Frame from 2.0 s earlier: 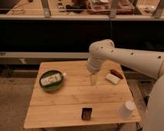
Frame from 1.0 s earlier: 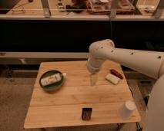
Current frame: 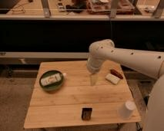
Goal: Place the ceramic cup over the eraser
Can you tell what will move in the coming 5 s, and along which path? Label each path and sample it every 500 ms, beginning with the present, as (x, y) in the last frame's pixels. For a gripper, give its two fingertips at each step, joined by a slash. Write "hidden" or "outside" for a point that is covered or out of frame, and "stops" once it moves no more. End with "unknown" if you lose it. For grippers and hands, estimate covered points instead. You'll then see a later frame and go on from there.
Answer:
robot's right gripper: (91, 83)/(84, 68) (92, 82)/(85, 67) (103, 83)/(97, 67) (119, 90)/(113, 73) (128, 98)/(124, 80) (136, 105)/(133, 86) (136, 105)/(133, 87) (135, 108)/(131, 89) (135, 113)/(129, 94) (133, 114)/(128, 96) (133, 116)/(127, 98)

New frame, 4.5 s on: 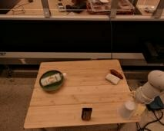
white cup: (127, 110) (127, 110) (127, 110) (126, 110) (124, 109) (120, 107) (108, 101) (104, 98) (102, 102) (99, 104) (95, 106)
robot's right gripper: (133, 114)/(128, 96) (133, 116)/(127, 98) (132, 119)/(126, 100) (128, 113)/(125, 104) (126, 107)/(126, 105) (123, 105)/(123, 103) (110, 97)/(109, 95) (107, 95)/(106, 93) (105, 98)/(104, 96) (102, 101)/(101, 99) (98, 101)/(97, 99)

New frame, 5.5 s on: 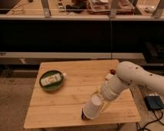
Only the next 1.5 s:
white cup: (93, 107) (91, 108) (90, 109) (90, 110)
robot's right gripper: (95, 103)/(94, 101) (93, 104)/(92, 102) (91, 104)/(90, 103) (92, 111)/(86, 100)

